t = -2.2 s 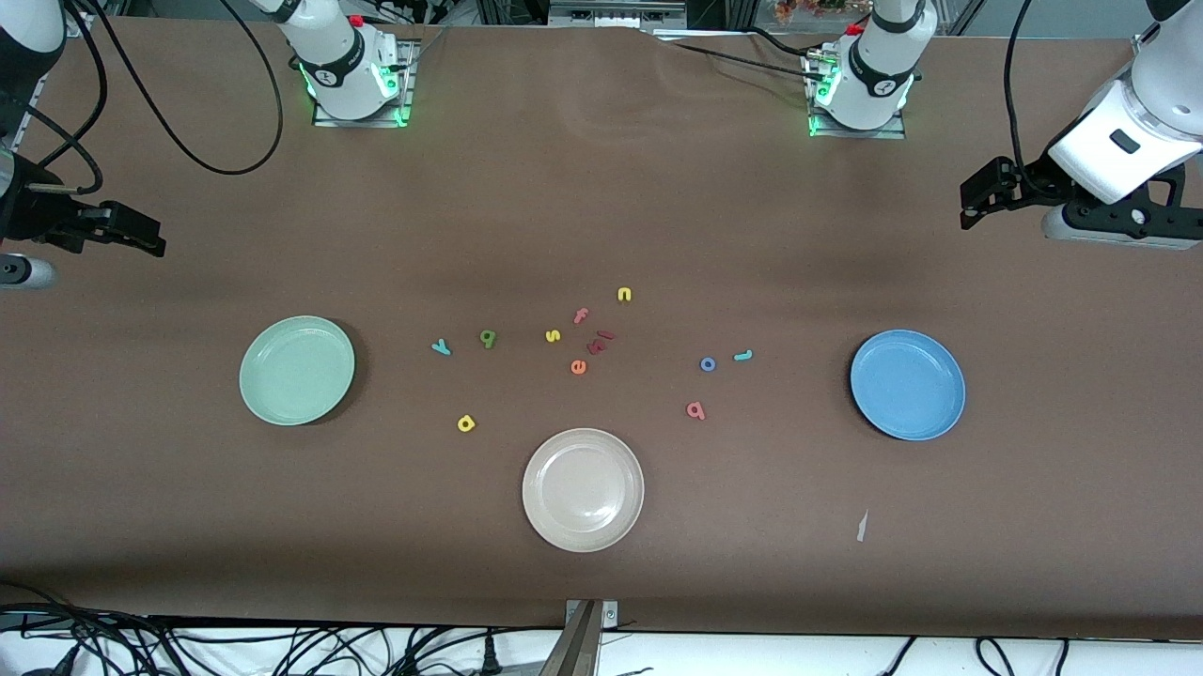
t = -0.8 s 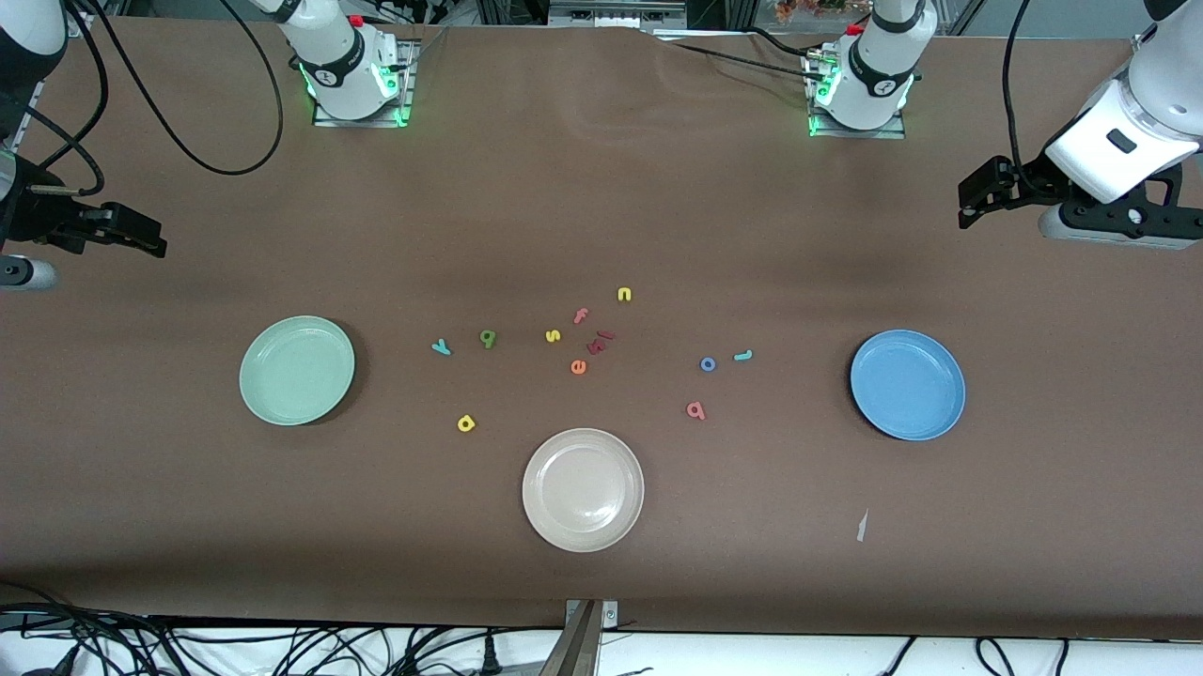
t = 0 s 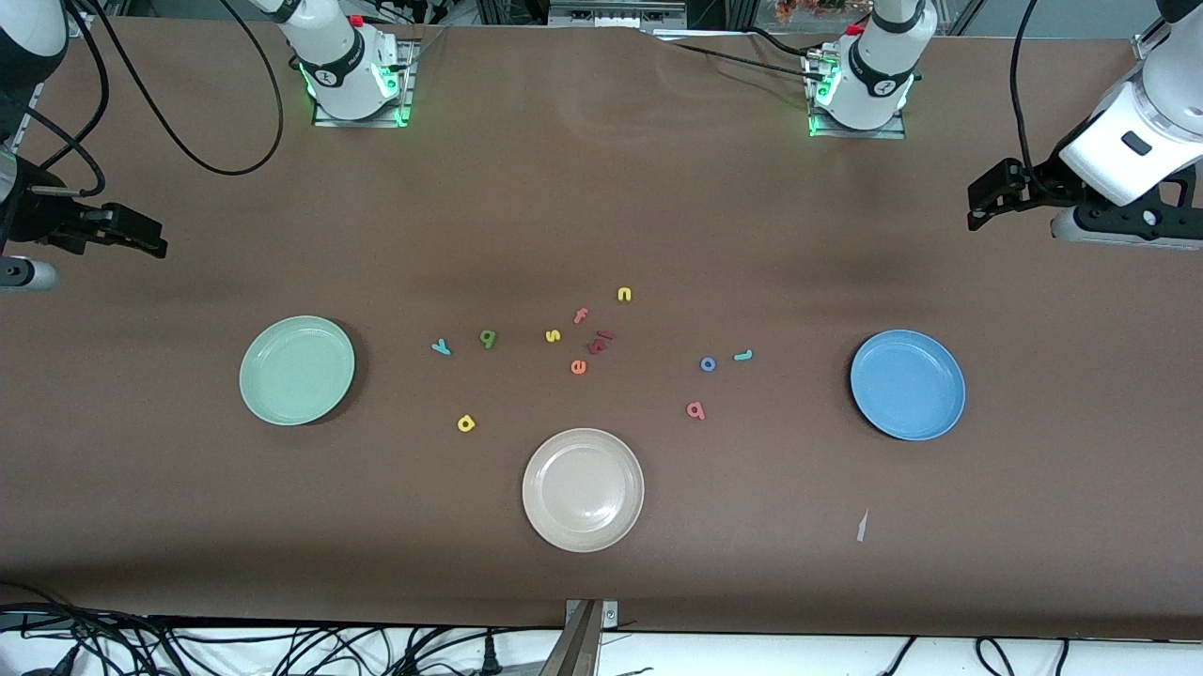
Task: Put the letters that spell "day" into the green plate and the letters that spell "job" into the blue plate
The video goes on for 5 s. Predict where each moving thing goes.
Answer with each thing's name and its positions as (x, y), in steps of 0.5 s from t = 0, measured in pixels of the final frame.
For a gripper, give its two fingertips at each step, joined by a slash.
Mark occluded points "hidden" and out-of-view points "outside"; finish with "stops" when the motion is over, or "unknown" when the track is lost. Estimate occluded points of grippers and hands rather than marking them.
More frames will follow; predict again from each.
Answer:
robot's left gripper: (971, 224)/(1046, 230) (971, 224)/(1046, 230) (971, 224)/(1046, 230) (970, 224)/(1046, 230) (970, 223)/(1046, 230) (970, 223)/(1046, 230) (970, 223)/(1046, 230) (970, 223)/(1046, 230) (970, 223)/(1046, 229) (938, 227)/(1012, 236) (835, 259)/(900, 278)
robot's right gripper: (88, 248)/(162, 251) (88, 248)/(162, 251) (88, 248)/(162, 252) (88, 248)/(162, 252) (88, 249)/(162, 252) (88, 249)/(161, 252) (88, 249)/(161, 252) (88, 249)/(161, 252) (88, 249)/(161, 252) (88, 249)/(162, 253) (115, 259)/(187, 260)

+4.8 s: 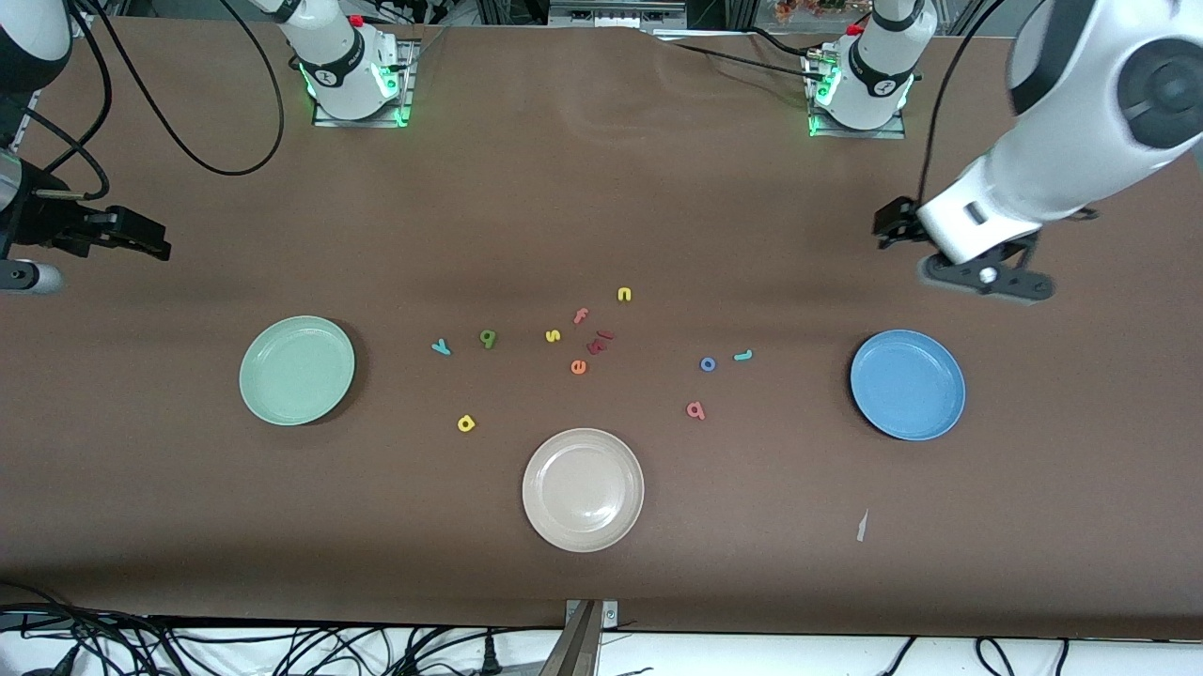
robot's left gripper: (885, 242)/(953, 256) (776, 299)/(837, 321) (716, 379)/(771, 398) (694, 389)/(748, 387) (671, 415)/(720, 410) (669, 411)/(704, 408) (682, 413)/(697, 412) (691, 413)/(706, 412) (753, 400)/(769, 401) (848, 389)/(865, 392) (886, 393)/(901, 397)
robot's right gripper: (92, 251)/(165, 253) (169, 280)/(238, 275) (278, 332)/(340, 323) (348, 357)/(403, 346) (389, 358)/(439, 344) (404, 362)/(449, 343) (413, 362)/(455, 342) (422, 361)/(453, 345) (437, 357)/(445, 352) (428, 358)/(435, 354) (363, 362)/(370, 358)

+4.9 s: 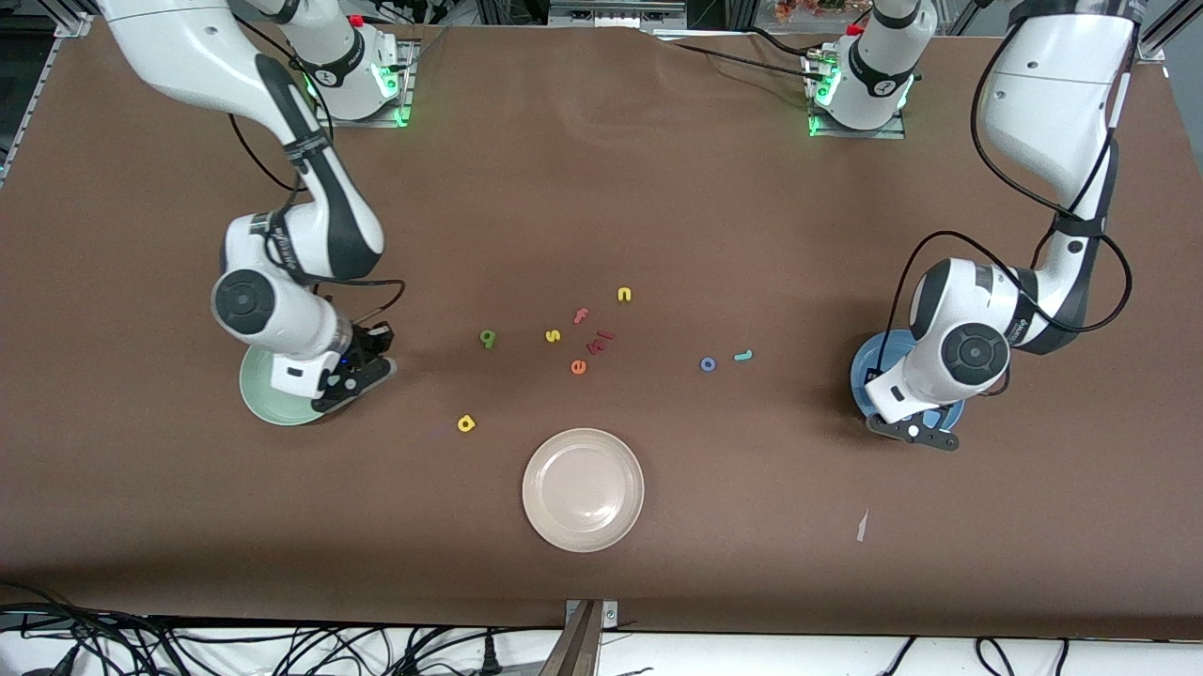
robot's left gripper: (884, 393)/(900, 397) (876, 388)/(910, 399) (837, 372)/(890, 390) (754, 353)/(807, 364) (686, 354)/(735, 369) (693, 359)/(738, 379) (691, 357)/(731, 377) (701, 363)/(716, 371) (716, 373)/(729, 379) (806, 382)/(820, 390) (877, 374)/(890, 381)
robot's right gripper: (370, 363)/(377, 358) (312, 363)/(319, 358) (288, 366)/(314, 349) (330, 361)/(376, 342) (400, 356)/(450, 348) (449, 344)/(497, 351) (468, 334)/(512, 347) (471, 332)/(514, 345) (477, 338)/(506, 347) (485, 343)/(498, 347) (420, 350)/(434, 352)

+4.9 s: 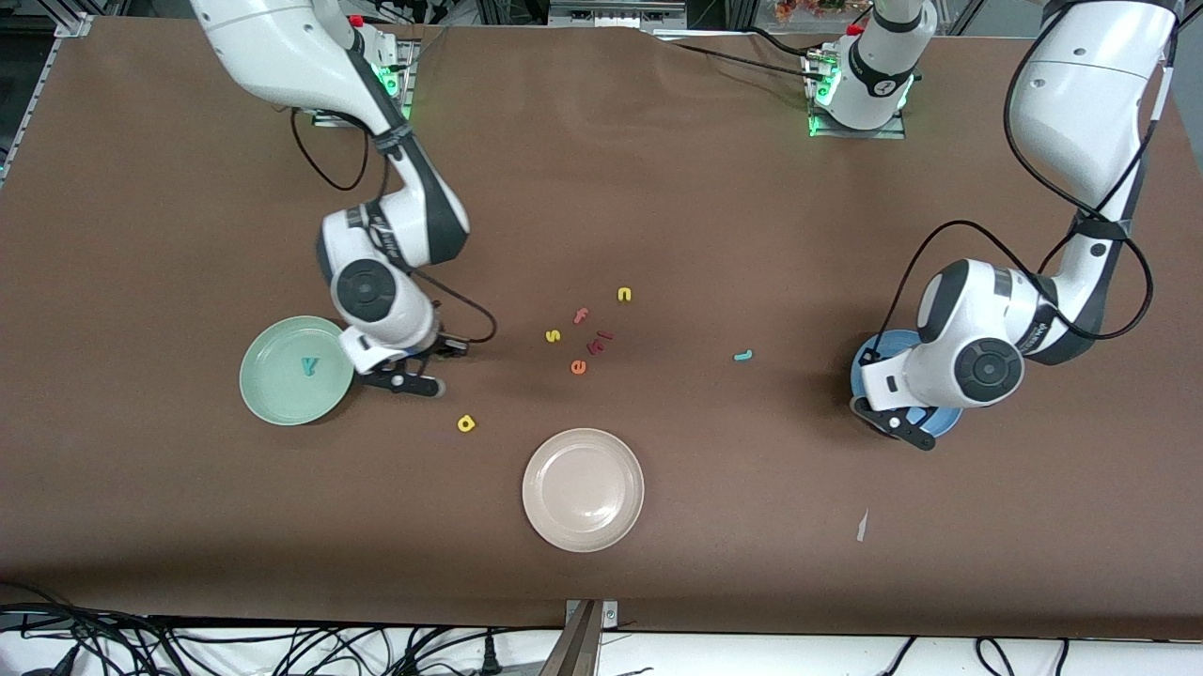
robot's left gripper: (873, 374)/(886, 382) (872, 365)/(884, 373) (865, 361)/(894, 379) (822, 350)/(872, 370) (757, 338)/(808, 345) (713, 346)/(761, 345) (714, 350)/(756, 349) (723, 353)/(756, 351) (731, 354)/(750, 353) (734, 357)/(751, 356) (785, 368)/(803, 368)
robot's right gripper: (431, 350)/(445, 353) (361, 349)/(376, 348) (298, 348)/(314, 345) (286, 343)/(319, 338) (332, 355)/(383, 341) (393, 381)/(443, 363) (428, 415)/(476, 395) (449, 431)/(494, 408) (446, 432)/(489, 405) (448, 424)/(485, 398) (453, 432)/(486, 407)

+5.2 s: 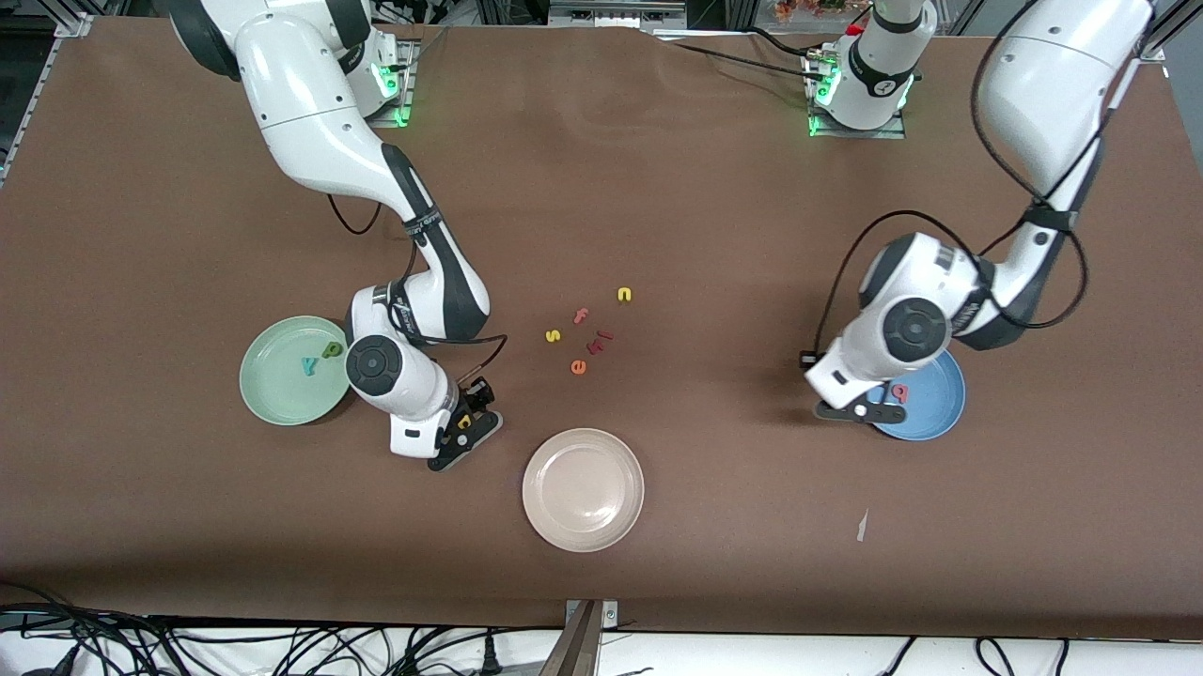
yellow looped letter: (464, 422) (464, 422) (464, 422) (396, 396) (322, 367) (287, 350) (286, 346) hidden (286, 346) stops
robot's left gripper: (815, 369)/(834, 370) (890, 360)/(909, 363) (909, 352)/(927, 357) (889, 354)/(936, 370) (874, 345)/(931, 364) (906, 321)/(974, 339) (956, 312)/(1035, 326) (981, 313)/(1055, 318) (963, 259)/(1038, 263) (955, 245)/(1029, 250) (957, 236)/(1029, 240)
robot's right gripper: (455, 433)/(484, 410) (458, 431)/(477, 415) (460, 428)/(472, 418) (417, 411)/(429, 401) (323, 370)/(337, 362) (275, 346)/(304, 335) (268, 348)/(322, 339) (300, 336)/(358, 333) (233, 297)/(298, 291) (134, 207)/(206, 206) (106, 201)/(179, 203)

